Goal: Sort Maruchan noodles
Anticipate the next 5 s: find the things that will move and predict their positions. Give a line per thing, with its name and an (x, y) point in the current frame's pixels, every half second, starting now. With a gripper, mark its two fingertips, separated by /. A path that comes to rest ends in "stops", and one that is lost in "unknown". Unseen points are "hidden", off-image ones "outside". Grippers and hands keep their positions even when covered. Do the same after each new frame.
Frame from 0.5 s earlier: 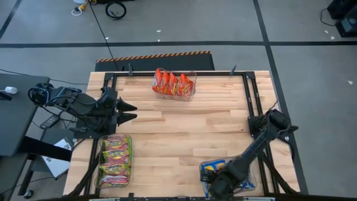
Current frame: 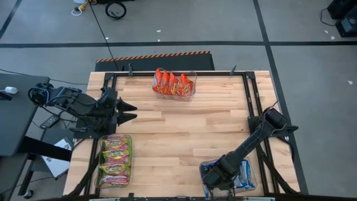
robot's left gripper: (137, 109)/(138, 116) (137, 105)/(139, 112) (146, 104)/(148, 111) (149, 105)/(152, 111) (147, 101)/(150, 108) (147, 100)/(150, 106) (147, 106)/(150, 111) (149, 111)/(149, 112) (129, 101)/(130, 101) (131, 111)/(131, 112) (135, 123)/(134, 124)
robot's right gripper: (222, 174)/(215, 174) (219, 183)/(219, 183) (225, 180)/(221, 180) (220, 175)/(214, 176) (219, 180)/(219, 180) (214, 180)/(213, 179) (222, 173)/(217, 167) (213, 134)/(213, 134) (224, 107)/(225, 105) (228, 110)/(228, 108) (229, 112)/(229, 110)

